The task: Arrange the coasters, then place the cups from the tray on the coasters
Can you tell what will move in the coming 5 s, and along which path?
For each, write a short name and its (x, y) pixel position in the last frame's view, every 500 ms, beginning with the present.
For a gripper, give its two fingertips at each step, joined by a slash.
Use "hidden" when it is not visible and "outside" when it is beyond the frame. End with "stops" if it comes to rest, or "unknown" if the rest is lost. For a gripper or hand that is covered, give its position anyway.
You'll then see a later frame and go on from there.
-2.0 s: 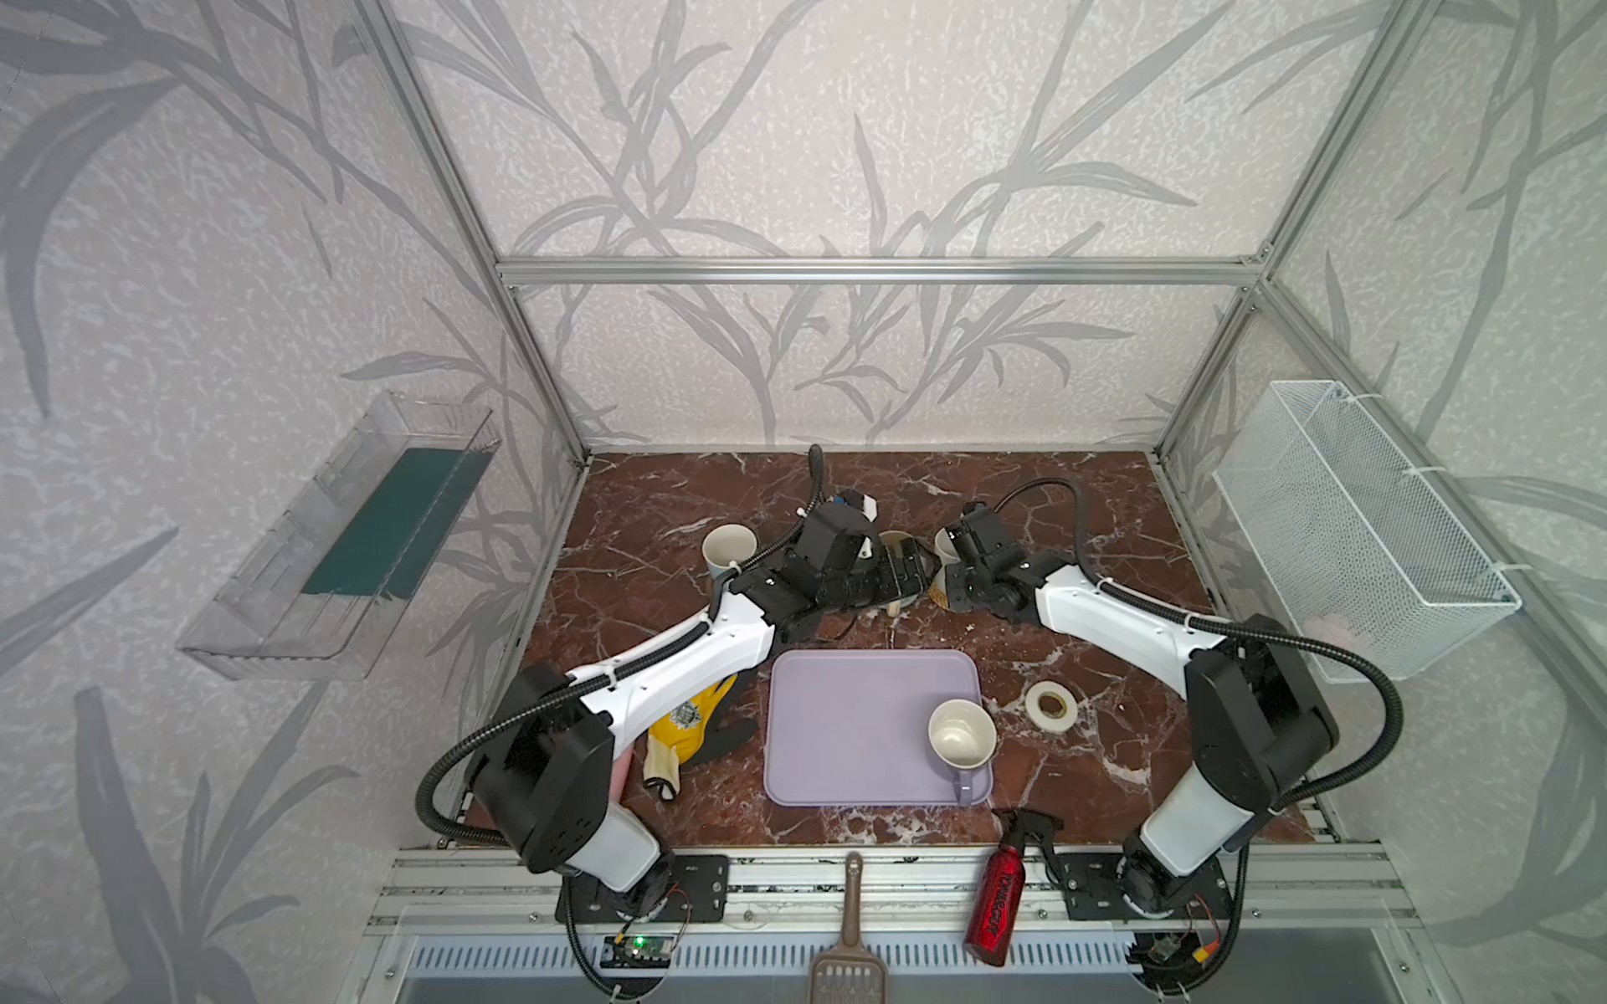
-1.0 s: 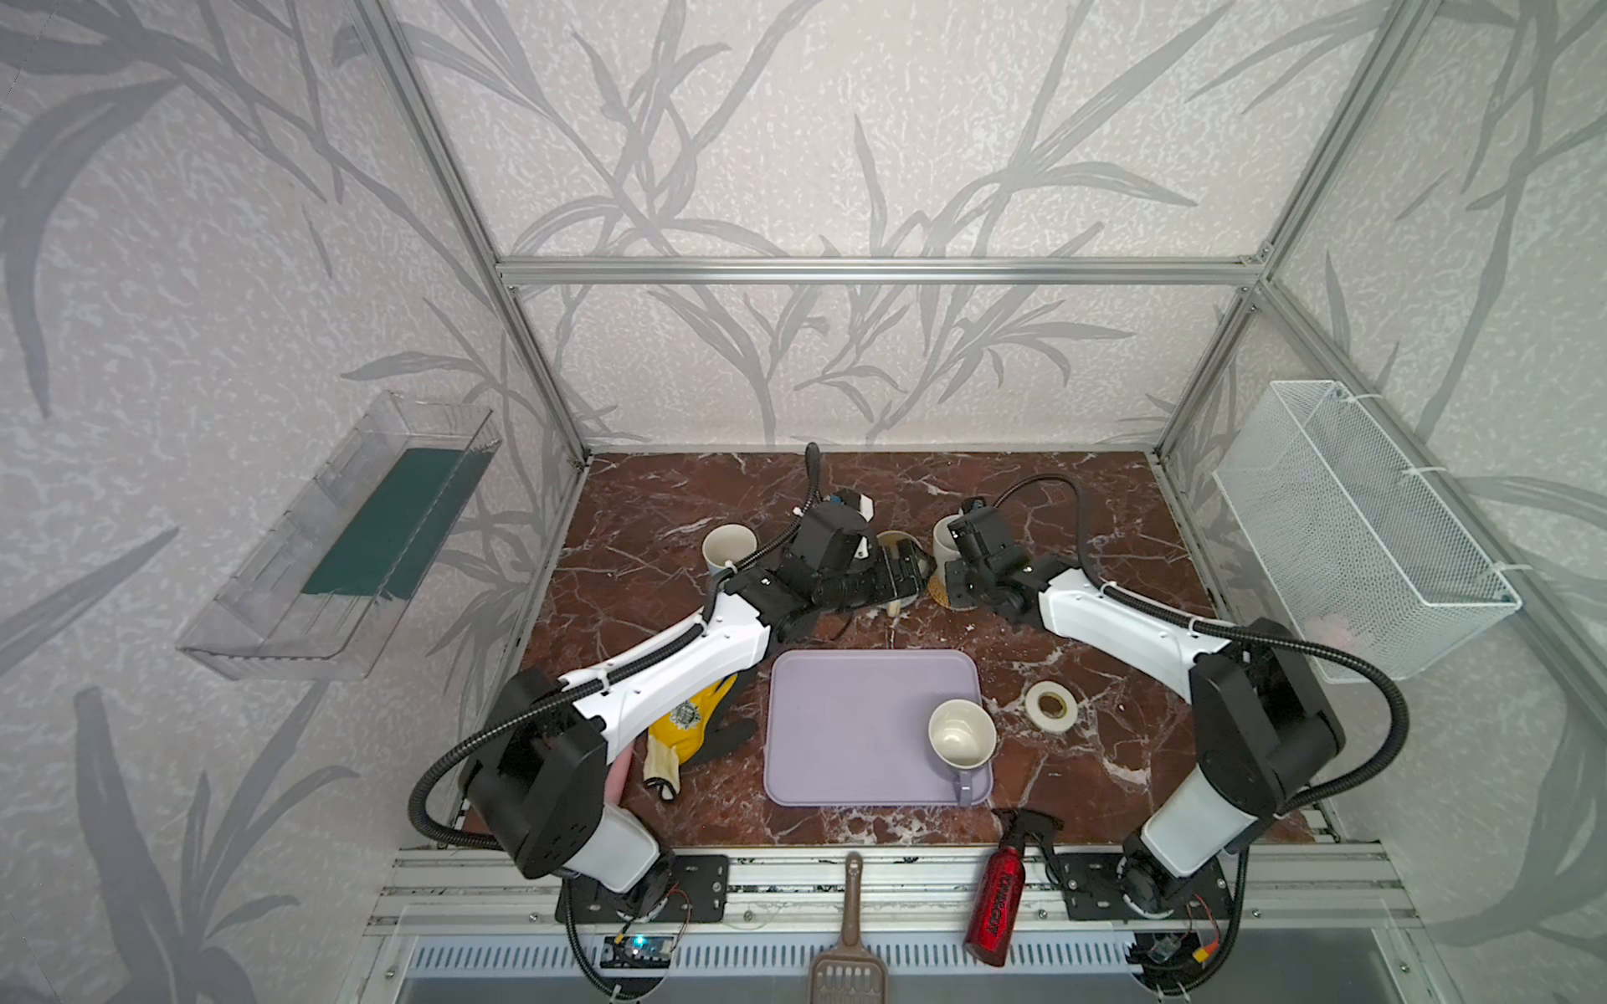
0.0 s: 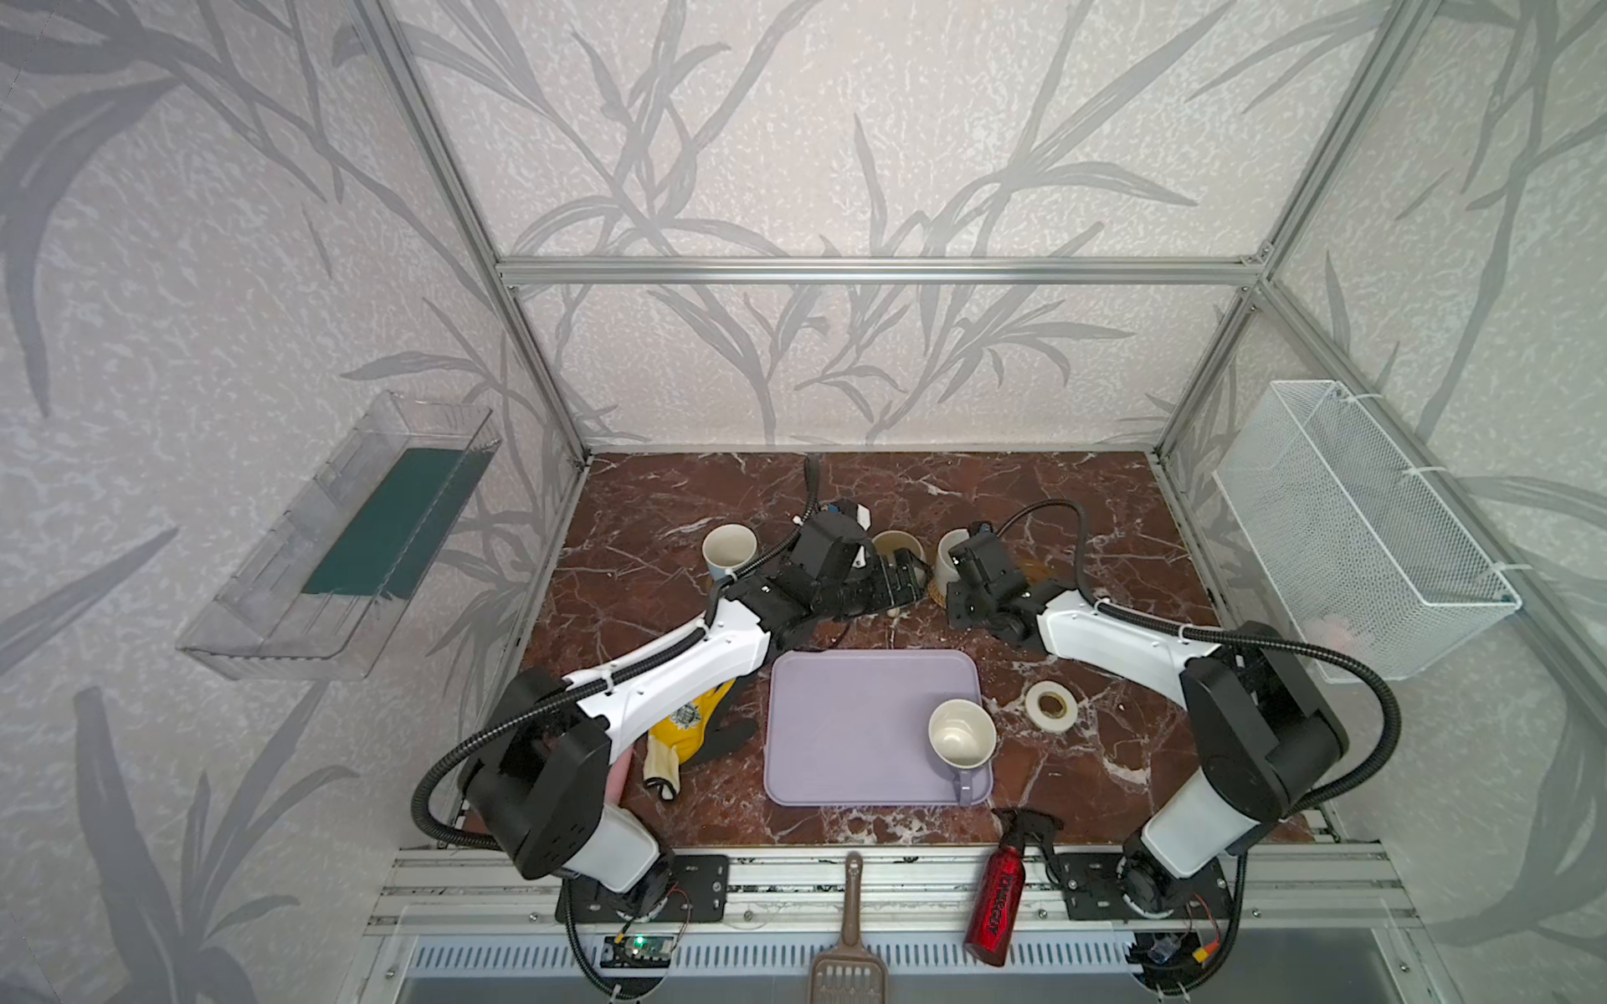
robot's left gripper: (879, 590)/(931, 573) (877, 592)/(929, 575) (869, 596)/(921, 578) (868, 610)/(920, 593) (874, 647)/(927, 635) (874, 675)/(927, 662) (871, 677)/(923, 662) (867, 695)/(918, 677) stops
robot's right gripper: (960, 599)/(971, 599) (958, 601)/(969, 601) (945, 613)/(1000, 611) (979, 622)/(1044, 618) (988, 687)/(1049, 677) (968, 771)/(1027, 737) (946, 789)/(1007, 758) (942, 787)/(992, 769) (950, 783)/(983, 772) (960, 780)/(971, 776) (962, 776)/(973, 772)

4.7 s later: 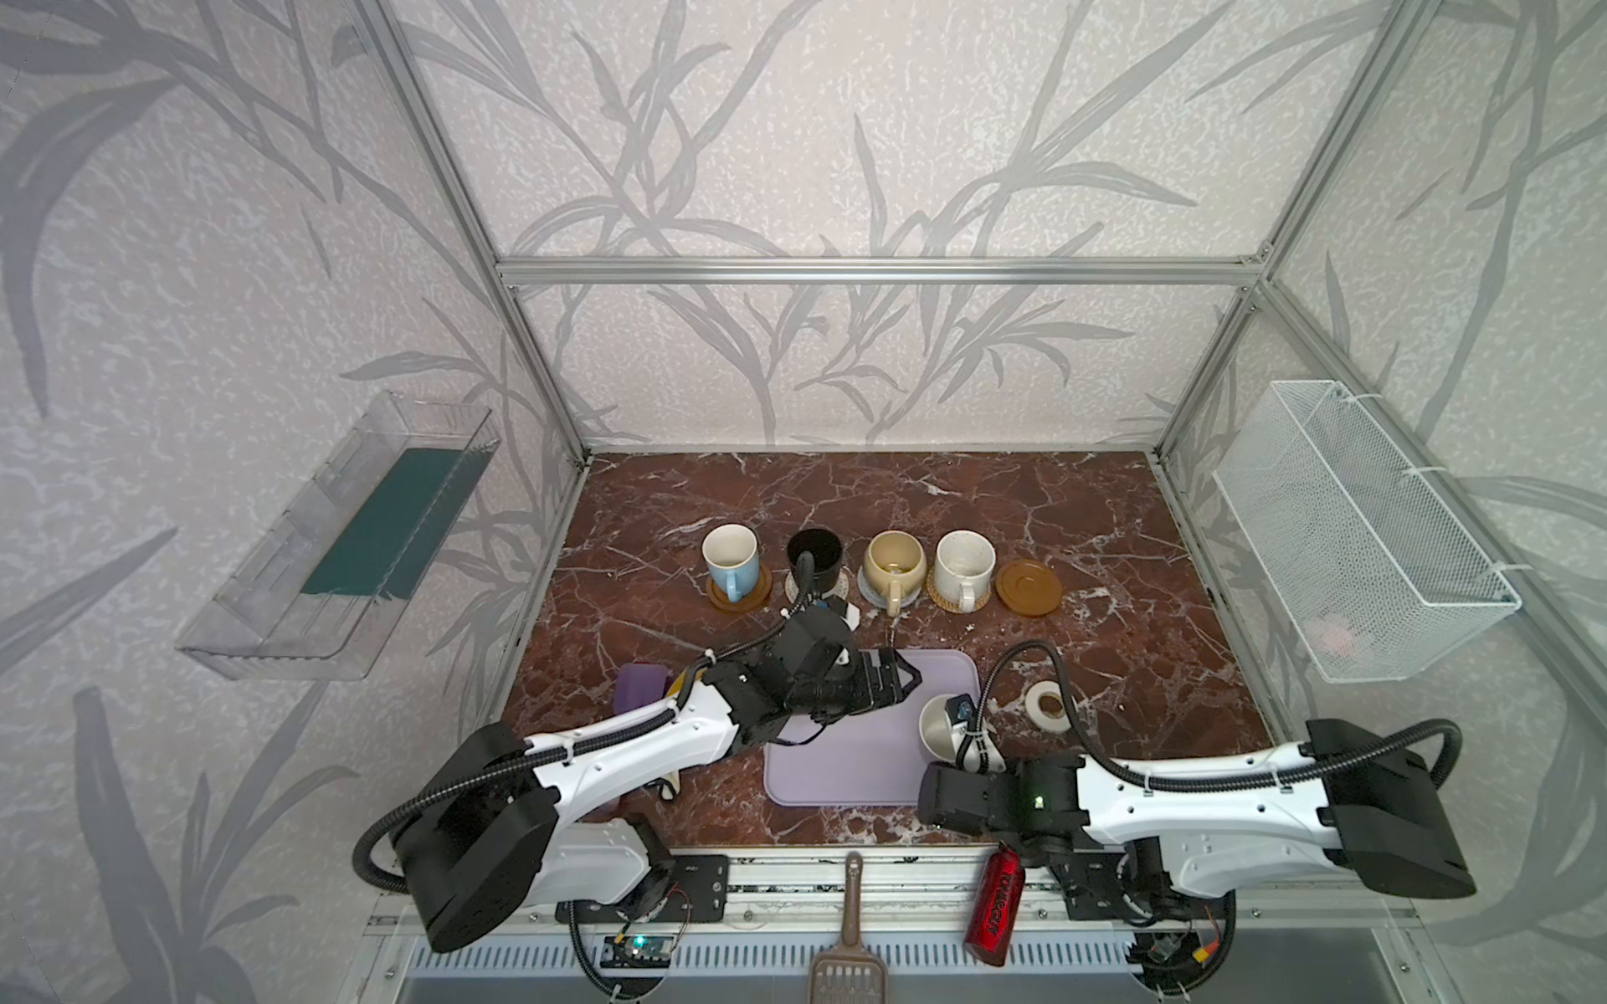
lavender mug: (949, 733) (968, 703) (987, 673) (1019, 630) (1045, 592) (1043, 583) stops
robot's left gripper: (869, 697)/(920, 680) (869, 699)/(920, 680) (894, 662)/(943, 643) (924, 611)/(976, 595) (944, 590)/(1000, 576) (952, 575)/(1008, 560) (948, 554)/(1003, 538) (957, 555)/(1013, 540) (964, 563)/(1020, 548) (958, 572)/(1014, 558) (955, 573)/(1010, 559)
robot's right gripper: (961, 780)/(971, 776) (964, 768)/(975, 764) (987, 721)/(998, 720) (1024, 673)/(1035, 673) (1040, 637)/(1052, 638) (1041, 610)/(1052, 613) (1035, 594)/(1045, 595) (1037, 598)/(1047, 598) stops

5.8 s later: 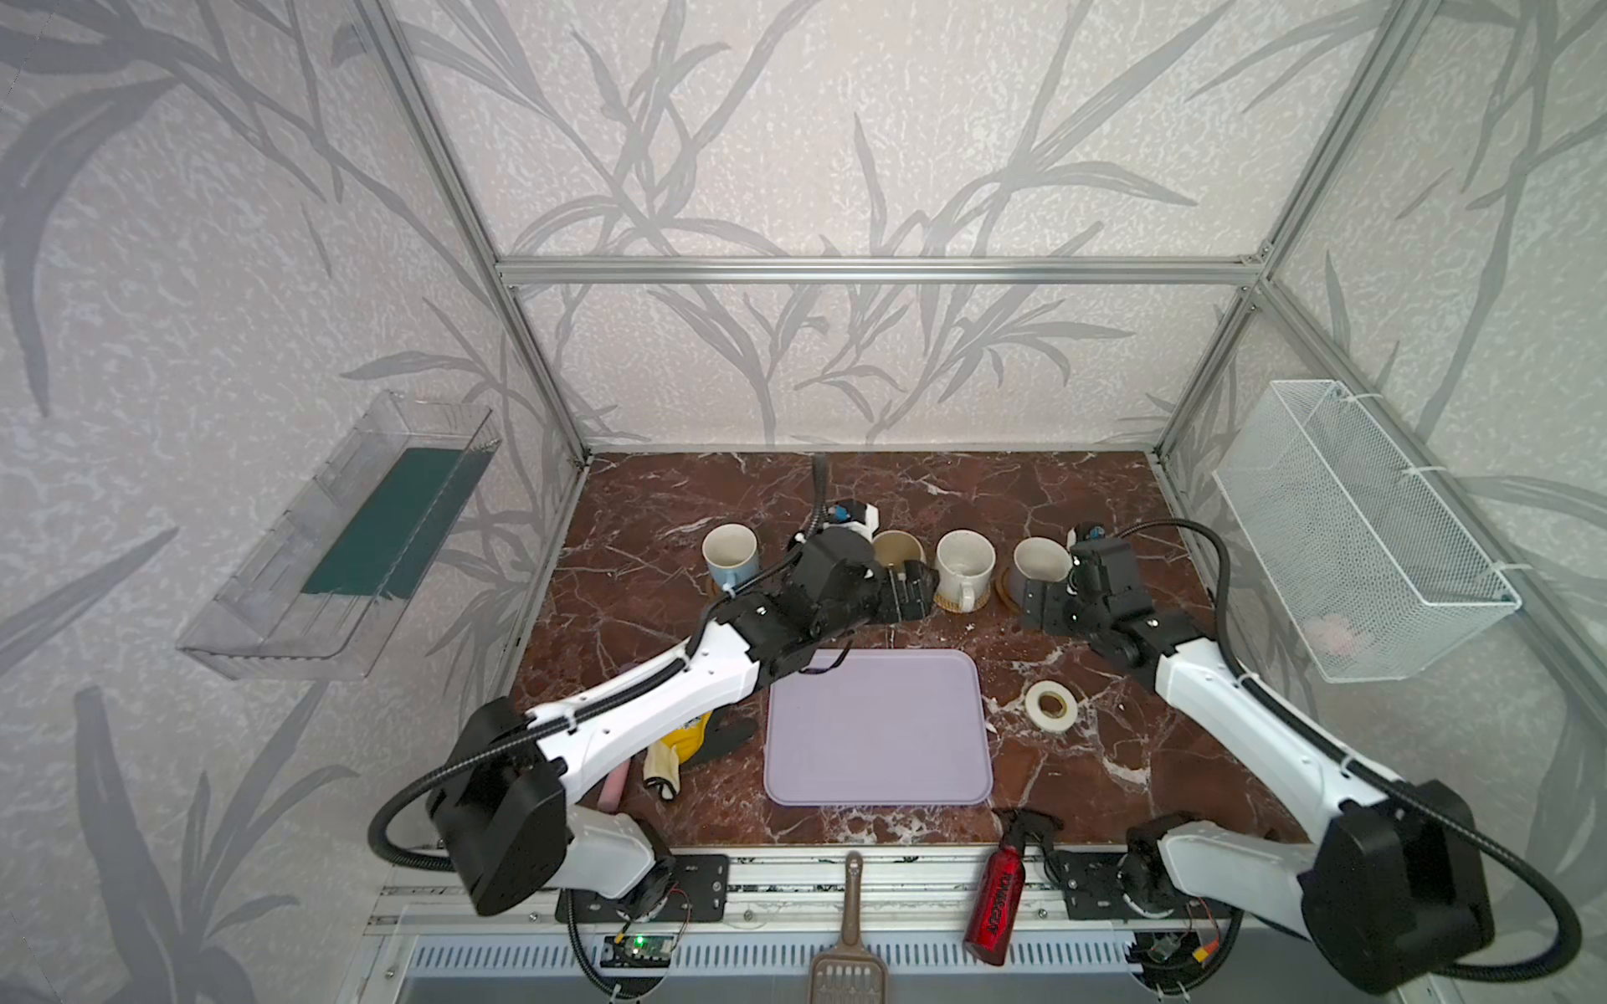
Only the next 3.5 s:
robot's left gripper: (875, 580)/(935, 575) (738, 603)/(803, 600) (664, 609)/(731, 605) (623, 611)/(690, 600) (613, 606)/(678, 592) (620, 598)/(683, 585) (628, 595)/(689, 585) (631, 588)/(692, 578)
robot's right gripper: (1027, 596)/(1093, 603) (1055, 605)/(1124, 616) (1076, 610)/(1141, 617) (1076, 609)/(1140, 615) (1057, 594)/(1117, 596) (1045, 589)/(1105, 588) stops

